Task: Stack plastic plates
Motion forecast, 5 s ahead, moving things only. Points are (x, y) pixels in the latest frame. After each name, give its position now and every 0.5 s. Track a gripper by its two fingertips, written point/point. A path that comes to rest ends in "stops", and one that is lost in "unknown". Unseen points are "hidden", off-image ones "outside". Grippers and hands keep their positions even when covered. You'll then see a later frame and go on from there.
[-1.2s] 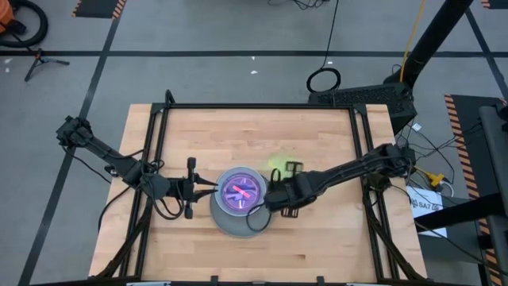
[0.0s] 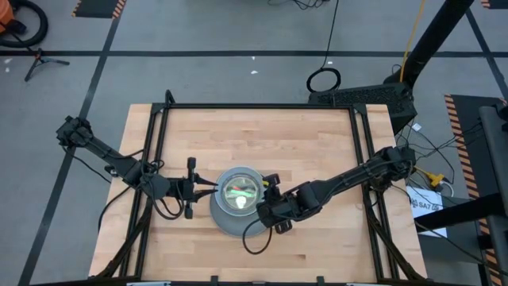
robot's left gripper: (219, 185)/(218, 191) (219, 185)/(219, 190) (222, 167)/(222, 172) (213, 152)/(214, 157) (211, 150)/(212, 154) (210, 157)/(211, 161) stops
robot's right gripper: (265, 204)/(263, 198) (270, 191)/(270, 187) (302, 165)/(302, 161) (326, 159)/(327, 156) (324, 163)/(325, 160) (319, 165)/(319, 162) stops

